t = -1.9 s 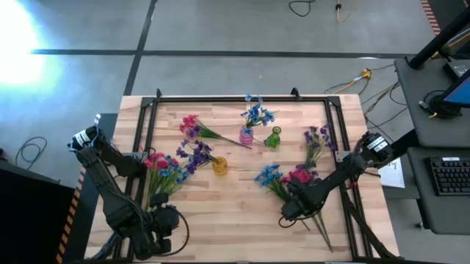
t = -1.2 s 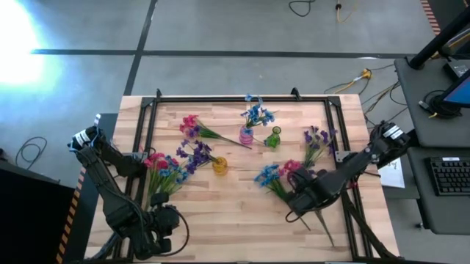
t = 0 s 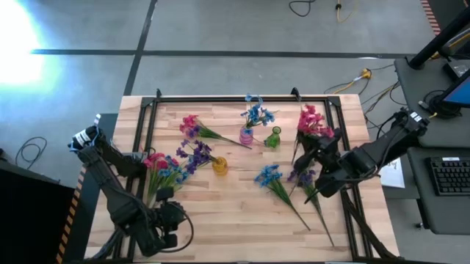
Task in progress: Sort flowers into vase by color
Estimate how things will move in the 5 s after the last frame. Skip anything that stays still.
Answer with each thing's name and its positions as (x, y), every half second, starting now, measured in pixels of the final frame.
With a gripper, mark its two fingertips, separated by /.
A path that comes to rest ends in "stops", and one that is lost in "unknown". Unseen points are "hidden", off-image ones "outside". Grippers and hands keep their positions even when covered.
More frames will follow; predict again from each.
pink flower bunch: (311, 127) (311, 120) (312, 113) (311, 109) (309, 109) (304, 110) (297, 113) (293, 116) stops
robot's left gripper: (186, 212)/(186, 218) (191, 204)/(192, 210) (191, 204)/(193, 209) (192, 203)/(194, 208) (192, 203)/(194, 208) (192, 202)/(194, 207) (192, 202)/(194, 207) (192, 202)/(194, 207) (192, 202)/(194, 207) (183, 206)/(186, 210) (164, 207)/(168, 210)
robot's right gripper: (298, 133)/(299, 132) (276, 141)/(277, 141) (289, 118)/(290, 117) (295, 110)/(296, 109) (294, 110)/(295, 109) (288, 113)/(289, 111) (286, 116)/(291, 110) (284, 122)/(292, 112) (285, 127)/(295, 115) (285, 134)/(295, 122) (285, 137)/(294, 126)

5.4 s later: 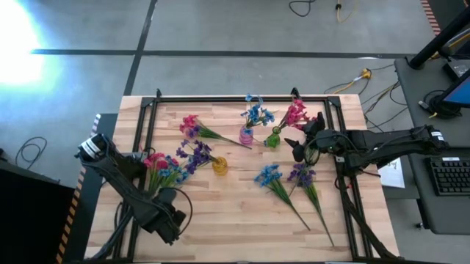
pink flower bunch: (293, 117) (293, 117) (292, 117) (290, 118) (289, 118) (289, 118) (289, 118) (289, 118) (291, 119) (294, 124) (294, 129)
blue flower bunch: (169, 181) (169, 181) (169, 182) (173, 190) (177, 198) (182, 203) (184, 203) (184, 204) (200, 221) (221, 229) (233, 226)
pink flower bunch: (155, 175) (155, 175) (155, 175) (158, 183) (160, 191) (162, 194) (162, 194) (162, 194) (165, 195) stops
robot's left gripper: (162, 206)/(166, 208) (159, 205)/(163, 207) (156, 201)/(161, 202) (162, 206)/(163, 207) (168, 228)/(168, 228) (164, 227)/(171, 231) (169, 218)/(179, 223) (175, 223)/(177, 224) (178, 238)/(178, 238) (210, 243)/(210, 243) (219, 226)/(219, 226)
robot's right gripper: (285, 138)/(294, 127) (285, 139)/(294, 127) (284, 142)/(292, 130) (283, 147)/(290, 135) (283, 153)/(288, 141) (283, 154)/(289, 142) (283, 153)/(289, 141) (283, 153)/(289, 141) (285, 155)/(290, 143) (290, 167)/(291, 154) (294, 163)/(297, 151)

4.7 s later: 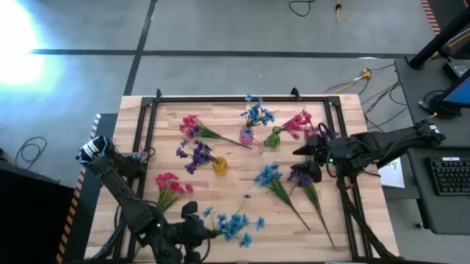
blue flower bunch: (228, 227) (237, 225) (250, 220) (261, 215) (265, 209) (267, 205) (273, 197) (267, 144) (260, 126) (254, 109) (250, 106)
robot's left gripper: (215, 234)/(215, 234) (224, 223)/(224, 223) (239, 213)/(239, 213) (253, 208)/(253, 208) (256, 201)/(256, 201) (257, 200)/(257, 200) (249, 198)/(251, 208) (203, 183)/(205, 193) (191, 163)/(194, 173) (185, 157)/(189, 167) (185, 157)/(188, 167)
robot's right gripper: (291, 167)/(292, 154) (298, 166)/(299, 153) (301, 187)/(301, 173) (281, 210)/(276, 190) (259, 215)/(256, 192) (248, 210)/(248, 196) (251, 200)/(251, 200) (250, 142)/(251, 141) (241, 122)/(241, 121) (244, 108)/(244, 108) (241, 104)/(241, 104)

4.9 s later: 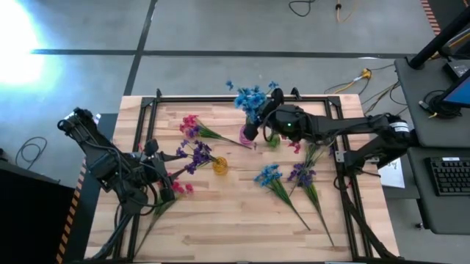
blue flower bunch: (251, 106) (247, 108) (247, 109) (245, 108) (243, 108) (241, 110) (240, 114) (237, 120) (236, 124) (237, 121) (238, 117)
robot's right gripper: (243, 104)/(244, 103) (240, 106)/(240, 105) (241, 107)/(241, 107) (241, 107)/(241, 106) (239, 110)/(239, 109) (240, 111)/(240, 111) (238, 114)/(239, 114) (236, 119)/(240, 114) (234, 125)/(242, 115) (235, 122)/(241, 114) (240, 116)/(240, 116)

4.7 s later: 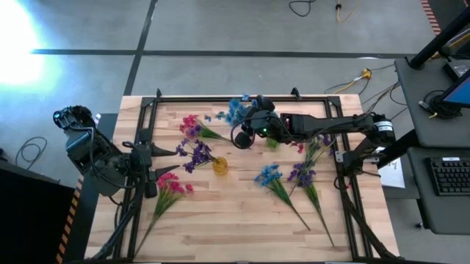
robot's left gripper: (178, 154)/(179, 165) (178, 155)/(179, 165) (178, 155)/(179, 165) (178, 155)/(179, 165) (178, 154)/(179, 165) (178, 155)/(180, 165) (178, 155)/(180, 165) (179, 156)/(180, 166) (175, 172)/(176, 182) (163, 188)/(167, 195) (158, 206)/(163, 212)
robot's right gripper: (238, 119)/(240, 115) (240, 115)/(240, 115) (242, 117)/(242, 116) (242, 118)/(242, 118) (242, 118)/(243, 118) (240, 122)/(244, 116) (239, 126)/(247, 115) (242, 128)/(251, 116) (246, 134)/(253, 119) (248, 151)/(253, 135) (251, 166)/(254, 149)

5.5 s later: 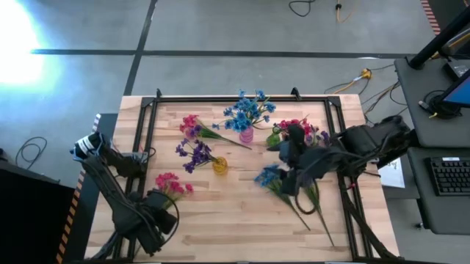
pink flower bunch: (167, 196) (167, 196) (168, 197) (168, 198) (175, 205) (202, 231) (223, 249) (236, 238) (250, 227) (252, 224) (253, 223)
robot's left gripper: (154, 206)/(161, 211) (150, 208)/(161, 214) (158, 213)/(167, 218) (160, 215)/(163, 217) (159, 218)/(159, 218) (179, 246)/(179, 246) (206, 252)/(206, 252) (224, 228)/(224, 228) (230, 223)/(230, 223) (233, 219)/(233, 220) (223, 212)/(224, 223)
robot's right gripper: (265, 168)/(268, 152) (268, 166)/(270, 149) (267, 168)/(269, 152) (267, 169)/(269, 152) (269, 172)/(271, 155) (276, 197)/(275, 179) (258, 224)/(254, 207) (241, 236)/(238, 218) (230, 239)/(227, 221) (228, 232)/(226, 224) (235, 214)/(235, 214)

